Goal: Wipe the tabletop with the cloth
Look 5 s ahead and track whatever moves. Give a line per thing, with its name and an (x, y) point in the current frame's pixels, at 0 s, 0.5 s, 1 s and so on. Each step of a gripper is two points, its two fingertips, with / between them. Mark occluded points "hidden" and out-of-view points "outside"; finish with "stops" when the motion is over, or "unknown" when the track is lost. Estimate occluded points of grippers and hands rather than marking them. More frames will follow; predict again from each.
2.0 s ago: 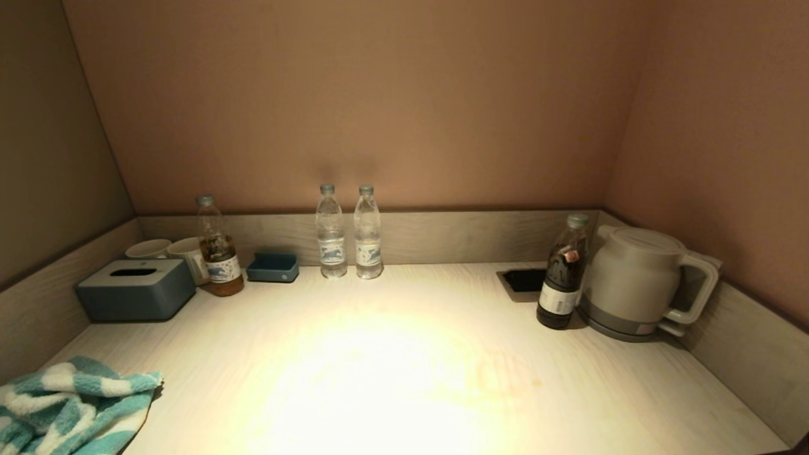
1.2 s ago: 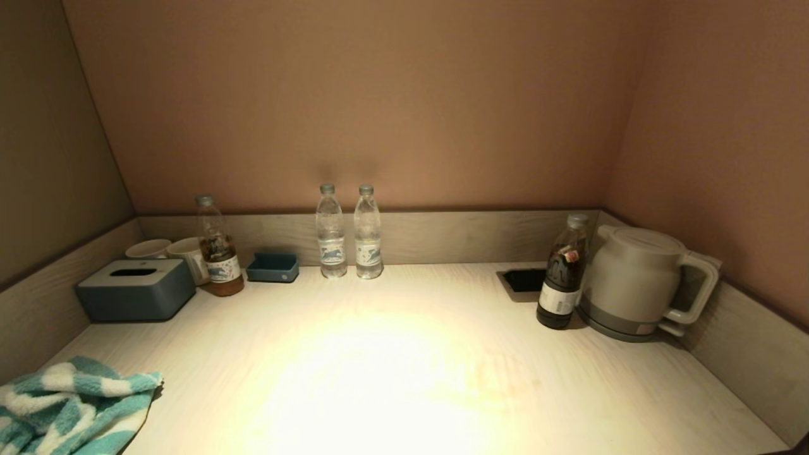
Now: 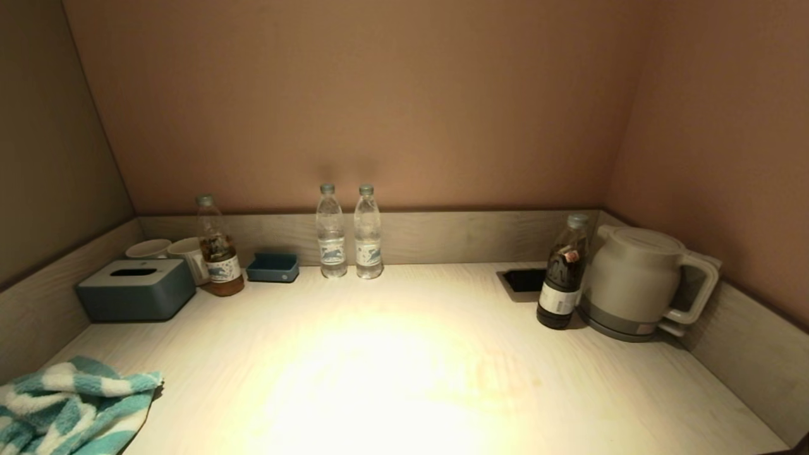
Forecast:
robot's left gripper: outside outside outside outside (10, 363)/(13, 362) (26, 361)/(29, 360) (16, 377)/(44, 365) outside/(55, 358) outside/(68, 360) outside/(84, 367) (10, 412)/(95, 370)

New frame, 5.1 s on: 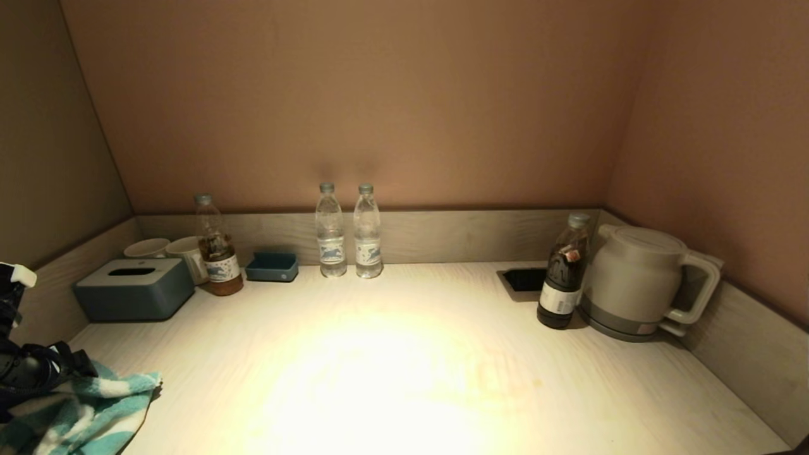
teal and white striped cloth: (73, 411) (73, 411) (73, 411) (73, 411) (71, 411) (71, 411) (70, 411) (66, 406) (52, 382) (62, 344) (107, 319)
robot's left gripper: (11, 414)/(96, 372) (21, 416)/(103, 374) (22, 419)/(104, 377) (41, 409)/(86, 385) (60, 396)/(65, 393) (58, 394)/(63, 392) (57, 394)/(62, 391) (48, 380)/(53, 377) (35, 301)/(41, 298) (54, 245)/(59, 242) (102, 211)/(106, 209)

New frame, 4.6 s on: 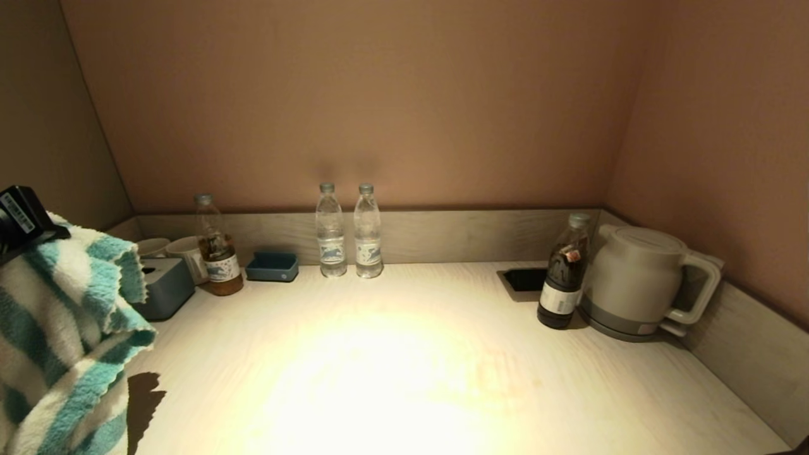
teal and white striped cloth: (68, 335) (117, 315) (139, 317) (159, 320) (168, 314) (146, 271) (139, 210) (145, 207) (184, 299) (199, 338) (201, 351)
robot's left gripper: (64, 233)/(68, 230) (117, 205)/(121, 202) (171, 207)/(175, 205) (214, 218)/(217, 217) (174, 170)/(177, 168) (123, 89)/(126, 86) outside outside (176, 191)/(180, 190) (183, 247)/(188, 246) (187, 272)/(191, 270)

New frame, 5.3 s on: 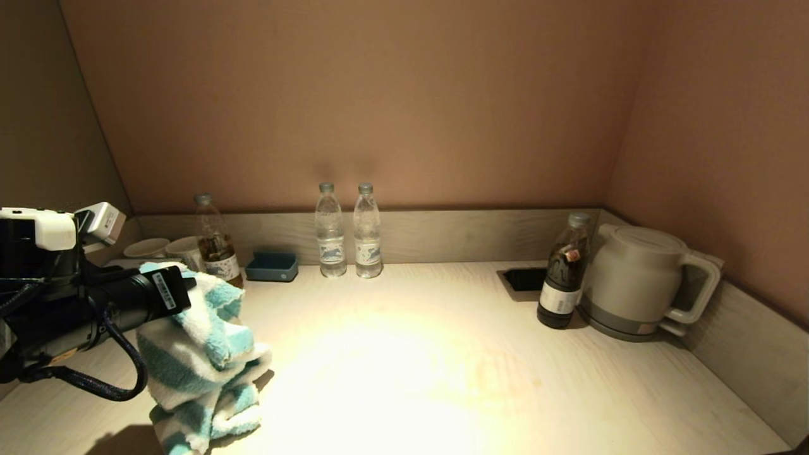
teal and white striped cloth: (201, 356) (197, 369) (198, 382) (205, 394) (241, 391) (278, 387) (312, 385) (343, 385) (377, 386) (415, 387) (453, 388)
robot's left gripper: (187, 277)/(191, 276) (174, 299)/(179, 298) (179, 334)/(183, 334) (185, 382)/(189, 382) (223, 391)/(227, 391) (276, 387)/(279, 387) (306, 383)/(309, 382) (341, 382)/(344, 382) (375, 374)/(378, 375) (410, 373)/(413, 374) (446, 377)/(450, 379)

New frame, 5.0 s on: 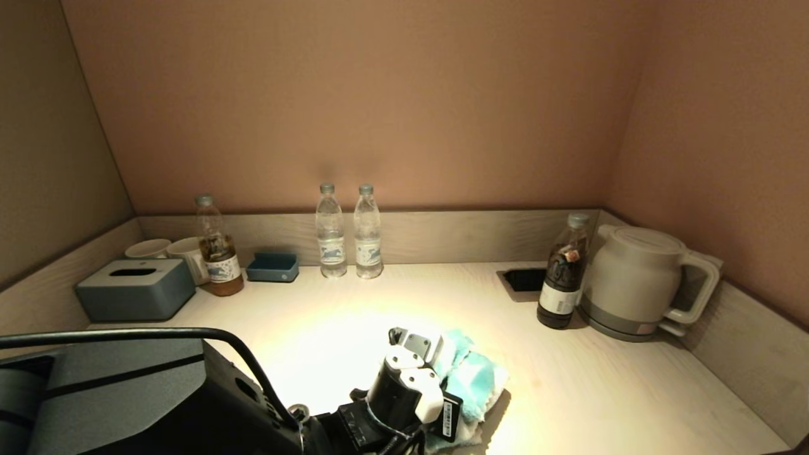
teal and white striped cloth: (453, 388) (491, 392) (514, 396) (532, 391) (526, 374) (502, 362) (483, 356) (417, 325) (316, 278) (257, 253) (225, 250)
robot's left gripper: (446, 377)/(450, 379) (482, 376)/(486, 378) (510, 383)/(514, 385) (529, 370)/(533, 373) (500, 341)/(503, 342) (436, 306)/(439, 307) (412, 284)/(415, 285) (366, 224)/(370, 225) (227, 114)/(232, 114) (179, 96)/(184, 96) (120, 79)/(126, 78)

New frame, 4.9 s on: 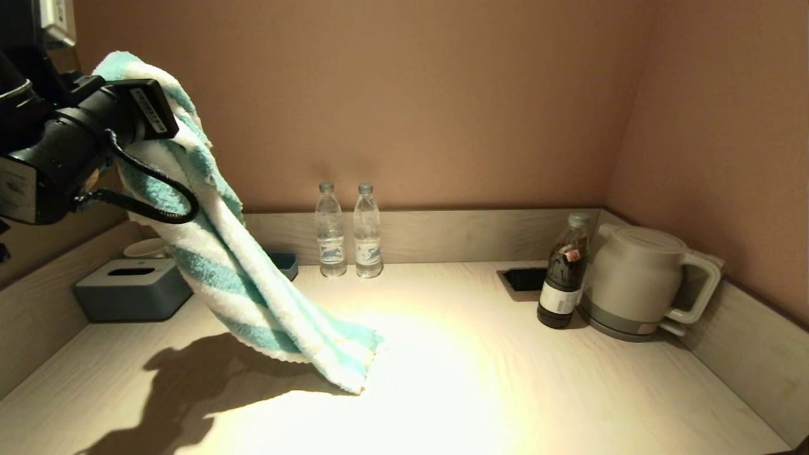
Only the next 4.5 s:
teal and white striped cloth: (235, 246) (197, 258) (178, 286) (187, 330) (197, 352) (201, 361) (204, 361) (204, 371) (205, 378) (209, 380)
robot's left gripper: (139, 82)/(145, 82) (79, 81)/(86, 80) (118, 145)/(124, 146) (147, 216)/(152, 216) (168, 278)/(173, 279) (199, 299)/(203, 299) (200, 298)/(205, 298) (187, 324)/(191, 324) (200, 349)/(204, 349) (213, 357)/(217, 356)

